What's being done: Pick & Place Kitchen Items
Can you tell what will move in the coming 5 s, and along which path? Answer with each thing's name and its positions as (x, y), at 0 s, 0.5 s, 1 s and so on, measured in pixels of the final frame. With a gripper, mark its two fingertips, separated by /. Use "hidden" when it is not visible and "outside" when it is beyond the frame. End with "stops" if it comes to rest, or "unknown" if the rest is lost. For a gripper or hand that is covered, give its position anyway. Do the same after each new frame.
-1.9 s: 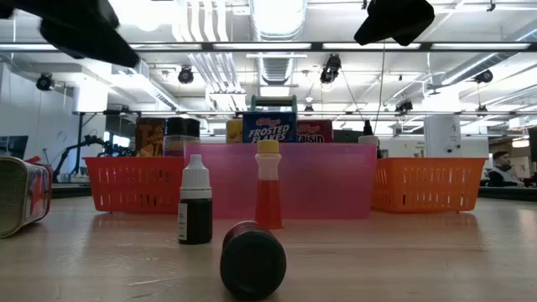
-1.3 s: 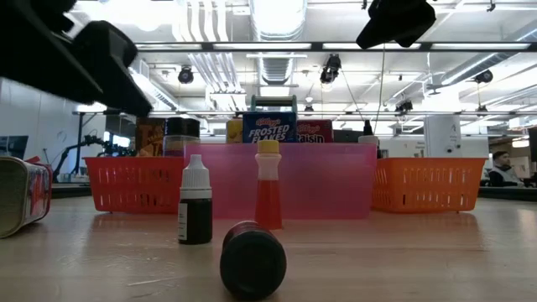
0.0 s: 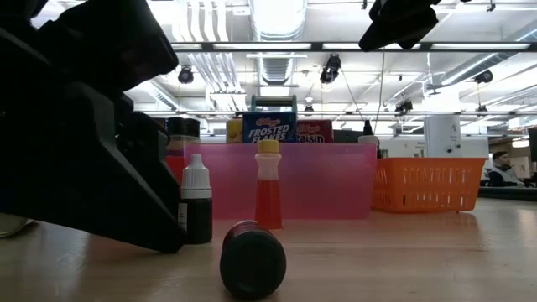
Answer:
dark dropper bottle with white cap: (195, 201) (195, 201) (195, 201) (195, 201) (202, 106) (264, 19) (309, 9) (318, 7) (326, 5) (330, 3) (331, 2)
robot's left gripper: (194, 207)/(173, 218) (196, 208)/(178, 218) (196, 211)/(185, 217) (195, 207)/(187, 212) (208, 126)/(200, 118) outside (322, 12)/outside (325, 13)/outside (334, 10)/outside (338, 4)/outside (337, 5)/outside
robot's right gripper: (381, 23)/(364, 48) (380, 26)/(365, 47) (382, 24)/(364, 49) (380, 26)/(365, 47) (370, 5)/(353, 33) outside outside outside/(320, 0) outside outside outside

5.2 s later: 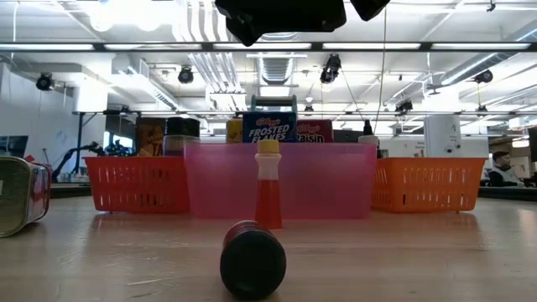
dark dropper bottle with white cap: (331, 2) (345, 14) (392, 78) (404, 103) (406, 137) (413, 156) (417, 174) (417, 190) hidden hidden hidden
robot's left gripper: (337, 5)/outside (308, 37)/(310, 22) (263, 51)/(269, 41) (274, 36)/(285, 23) (277, 31)/(288, 17) (278, 30)/(288, 16) (278, 30)/(288, 16) (278, 30)/(288, 16) (277, 31)/(288, 17) (271, 28)/(278, 18) outside
robot's right gripper: outside (329, 4)/(326, 11) (377, 73)/(376, 75) (390, 94)/(390, 97) (392, 129)/(393, 131) (398, 143)/(399, 144) (402, 150)/(403, 151) (402, 158)/(402, 159) (396, 137)/(396, 137) (412, 109)/(409, 108) (411, 142)/(402, 141)

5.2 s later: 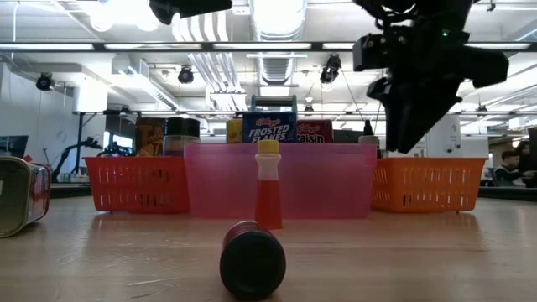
robot's right gripper: (400, 152)/(390, 150) (399, 179)/(390, 175) (397, 184)/(388, 179) (399, 171)/(393, 168) (391, 169)/(389, 166) (401, 176)/(399, 173) (414, 50)/(399, 65) (422, 11)/(407, 25) outside/(391, 26) (314, 76)/(305, 86) (283, 127)/(278, 135)

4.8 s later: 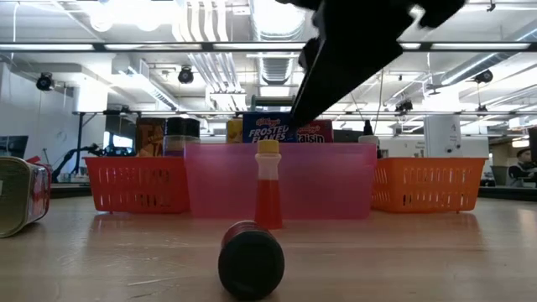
red liquid bottle with yellow cap: (268, 186) (268, 186) (268, 186) (274, 186) (280, 186) (388, 98) (421, 82) (416, 129) (421, 157) (420, 170) hidden
robot's right gripper: (298, 118)/(292, 124) (275, 126)/(272, 134) (261, 151)/(258, 157) (265, 156)/(262, 159) (275, 155)/(272, 158) (410, 58)/(402, 65) (424, 64)/(422, 69) (410, 115)/(409, 118) (418, 145)/(417, 147) (410, 154)/(410, 155) (406, 171)/(406, 172)

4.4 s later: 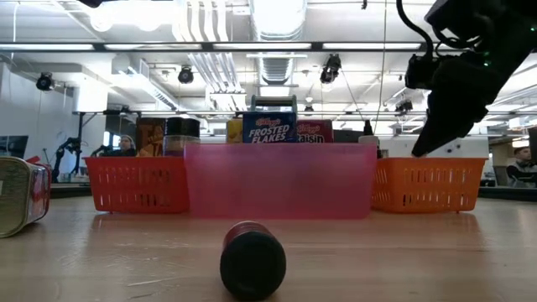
robot's left gripper: outside outside outside outside outside outside outside outside outside outside (19, 55)/outside
robot's right gripper: (413, 155)/(413, 157) (408, 168)/(408, 170) (407, 171)/(407, 173) (407, 168)/(407, 171) (387, 120)/(386, 125) (429, 74)/(426, 79) outside (447, 5)/(435, 16) outside outside outside

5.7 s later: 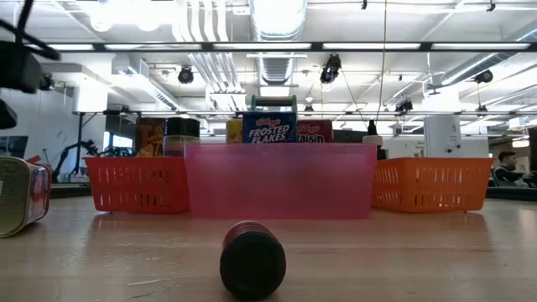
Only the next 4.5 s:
red and gold spice tin: (13, 196) (13, 196) (33, 201) (77, 209) (103, 212) (125, 214) stops
robot's left gripper: outside outside (1, 183)/outside (58, 196)/outside (142, 167)/(89, 161) (131, 80)/(103, 62) (128, 21)/outside (128, 12)/outside stops
robot's right gripper: outside outside outside outside outside outside outside/(237, 72) (195, 58)/(247, 123) (182, 92)/(249, 156) (146, 187)/(234, 222)

